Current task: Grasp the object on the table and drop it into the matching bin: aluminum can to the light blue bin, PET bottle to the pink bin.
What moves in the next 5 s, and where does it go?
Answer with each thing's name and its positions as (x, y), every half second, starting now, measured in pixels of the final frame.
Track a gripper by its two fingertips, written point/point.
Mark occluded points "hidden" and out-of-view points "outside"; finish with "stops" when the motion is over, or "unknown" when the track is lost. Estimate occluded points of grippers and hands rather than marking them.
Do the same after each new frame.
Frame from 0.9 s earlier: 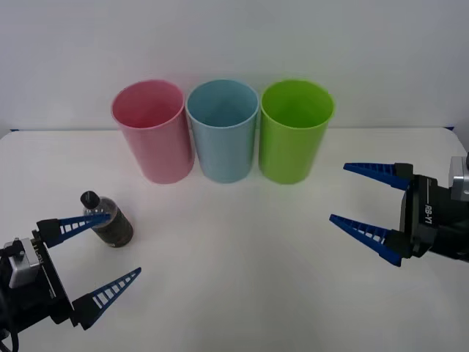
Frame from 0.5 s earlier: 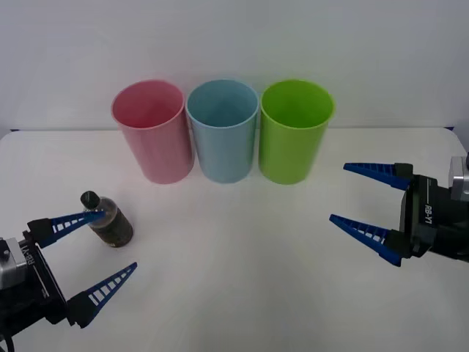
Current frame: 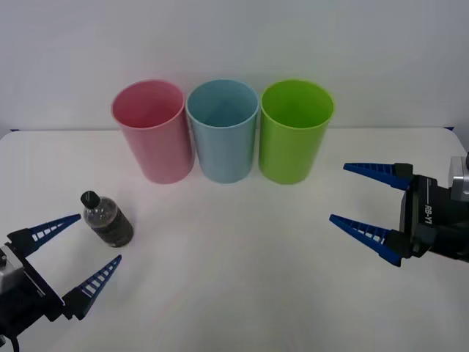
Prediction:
PET bottle with dark liquid and black cap: (108, 221) (108, 221) (108, 221) (108, 221) (108, 221) (108, 221) (105, 219) (103, 217) (102, 211) (72, 195) (55, 167)
robot's left gripper: (120, 258)/(82, 219) (96, 256)/(55, 228) (83, 254)/(41, 230) (102, 245)/(63, 221) (112, 239)/(75, 217) (132, 224)/(96, 203) (132, 217)/(101, 199) (121, 212)/(109, 206) (125, 206)/(113, 199) (107, 199)/(94, 192) (74, 164)/(59, 158)

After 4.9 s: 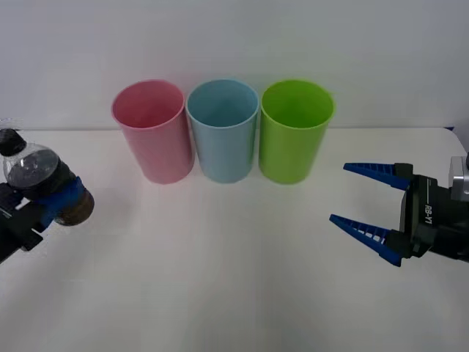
PET bottle with dark liquid and black cap: (49, 183) (72, 122) (92, 75) (108, 55) (120, 55) (126, 52) (149, 135) (152, 146) stops
robot's left gripper: (77, 178)/(63, 171) (92, 125)/(78, 120) (116, 68)/(103, 64) (131, 53)/(118, 49) (140, 57)/(127, 53) (149, 56)/(125, 46) (161, 59)/(122, 43) (154, 59)/(118, 43) (118, 85)/(87, 62) (93, 161)/(63, 128) (86, 227)/(57, 187)

